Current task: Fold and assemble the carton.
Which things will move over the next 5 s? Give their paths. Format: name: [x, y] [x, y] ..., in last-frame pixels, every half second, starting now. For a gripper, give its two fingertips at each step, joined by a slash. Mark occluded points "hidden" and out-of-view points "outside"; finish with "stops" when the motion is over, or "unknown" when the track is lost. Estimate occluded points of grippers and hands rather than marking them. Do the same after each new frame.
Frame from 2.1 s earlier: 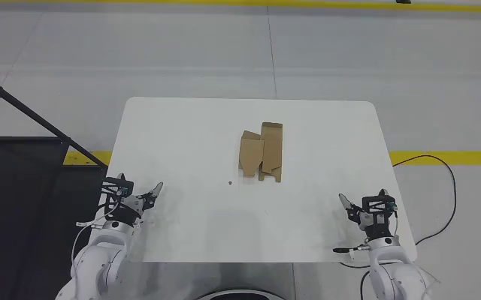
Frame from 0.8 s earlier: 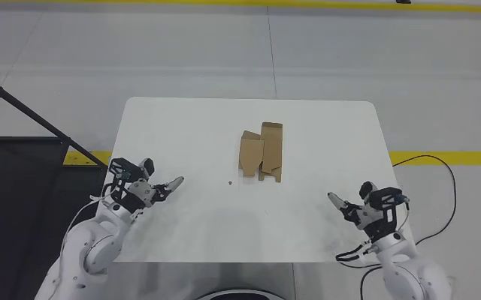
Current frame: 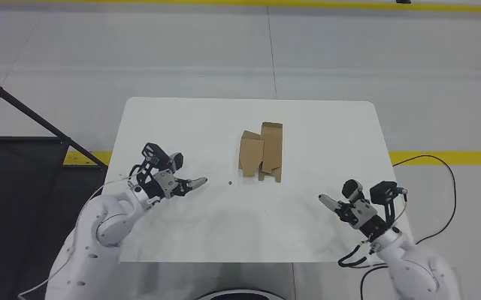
robot's left gripper: [179, 155]/[207, 183] [186, 151]/[213, 181] [209, 145]/[231, 161] [216, 146]/[236, 156] [226, 151]/[246, 152] [232, 154]/[251, 150] [241, 156]/[258, 150] [252, 153]/[252, 153] [250, 149]/[250, 149] [242, 152]/[243, 152] [242, 155]/[242, 155]
robot's right gripper: [319, 198]/[348, 183] [319, 198]/[340, 182] [315, 200]/[330, 181] [320, 197]/[328, 179] [320, 197]/[328, 179] [320, 197]/[328, 179] [320, 197]/[328, 179] [320, 197]/[328, 179] [309, 191]/[316, 179] [294, 179]/[294, 177] [292, 178]/[294, 176]

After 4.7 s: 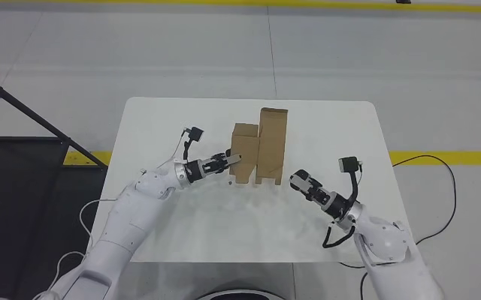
brown cardboard carton: [260, 148] [263, 148] [266, 151] [269, 154] [270, 156] [271, 157] [272, 156] [270, 161] [265, 169] [265, 170] [262, 177]
robot's left gripper: [241, 155]/[241, 155] [243, 155]/[243, 155] [246, 159]/[246, 159] [249, 161]/[249, 161] [251, 163]/[251, 163] [251, 163]/[251, 163] [250, 163]/[250, 164] [233, 160]/[229, 167] [226, 161]/[222, 171] [225, 159]/[221, 169] [226, 148]/[218, 159]
robot's right gripper: [292, 178]/[294, 176] [287, 178]/[297, 174] [287, 175]/[292, 171] [284, 167]/[287, 167] [284, 165]/[286, 166] [283, 165]/[284, 165] [284, 165]/[284, 165] [283, 167]/[284, 167] [279, 175]/[279, 175] [279, 175]/[279, 175] [275, 188]/[275, 188]

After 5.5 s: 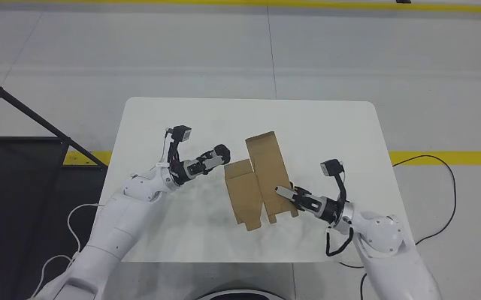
brown cardboard carton: [260, 184] [253, 189] [251, 190] [252, 190] [250, 190] [250, 189] [250, 185] [249, 181] stops
robot's left gripper: [228, 150]/[220, 160] [235, 143]/[227, 155] [246, 145]/[243, 151] [249, 151]/[246, 156] [247, 152]/[246, 153] [245, 152]/[245, 152] [243, 149]/[243, 149] [239, 145]/[239, 145] stops
robot's right gripper: [275, 188]/[275, 188] [268, 192]/[268, 192] [266, 193]/[267, 193] [267, 192]/[267, 192] [265, 194]/[265, 194] [279, 198]/[276, 190] [286, 209]/[297, 188] [288, 232]/[287, 212] [288, 238]/[276, 221] [278, 229]/[266, 217] [277, 224]/[264, 213]

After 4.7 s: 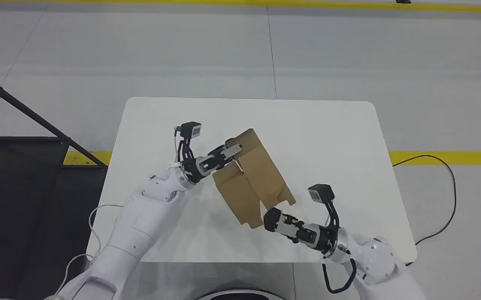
brown cardboard carton: [253, 180] [253, 181] [255, 182] [262, 182] [269, 182] [274, 182] [271, 183] [267, 182] [266, 180] stops
robot's right gripper: [278, 227]/[265, 216] [279, 221]/[265, 209] [290, 220]/[269, 203] [301, 218]/[274, 198] [304, 219]/[279, 195] [309, 217]/[285, 192] [302, 218]/[282, 194] [293, 229]/[280, 196] [288, 227]/[283, 193] [270, 221]/[278, 192] [274, 204]/[279, 191]

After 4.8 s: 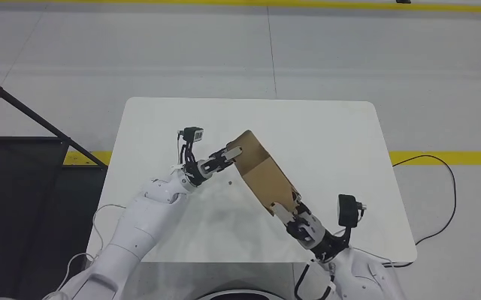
brown cardboard carton: [265, 177] [273, 178] [280, 179] [287, 182] [286, 199] [279, 211] [279, 211] [277, 213] [275, 213] stops
robot's left gripper: [241, 147]/[241, 147] [241, 146]/[241, 146] [241, 146]/[241, 146] [232, 147]/[221, 159] [232, 156]/[216, 176] [239, 164]/[224, 191] [245, 169]/[230, 200] [247, 186]/[232, 222] [245, 186]/[227, 221] [245, 191]/[228, 226] [248, 196]/[231, 231]
robot's right gripper: [272, 207]/[278, 191] [275, 198]/[278, 192] [277, 195]/[277, 195] [290, 190]/[290, 190] [296, 212]/[296, 212] [295, 220]/[295, 220] [296, 217]/[295, 217] [291, 223]/[291, 223] [291, 221]/[291, 221] [288, 221]/[288, 221] [287, 221]/[287, 221]

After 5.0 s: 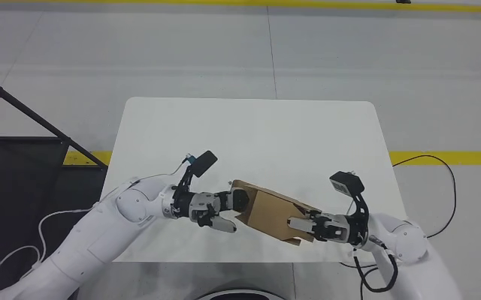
brown cardboard carton: [272, 212] [271, 214] [269, 214] [268, 215] [266, 211] [262, 204] [260, 200] [259, 197] [255, 193] stops
robot's left gripper: [248, 196]/[231, 231] [252, 201]/[238, 231] [255, 207]/[247, 223] [256, 211]/[251, 223] [255, 217]/[255, 217] [251, 211]/[251, 212] [248, 208]/[248, 208] [249, 202]/[249, 202] [243, 194]/[243, 194] [240, 190]/[239, 190] [236, 190]/[236, 189]
robot's right gripper: [287, 221]/[287, 221] [284, 222]/[284, 222] [280, 225]/[280, 224] [279, 225]/[279, 224] [280, 228]/[276, 222] [311, 238]/[287, 209] [328, 235]/[305, 201] [327, 239]/[304, 201] [320, 250]/[316, 195] [320, 248]/[320, 194] [300, 261]/[314, 195]

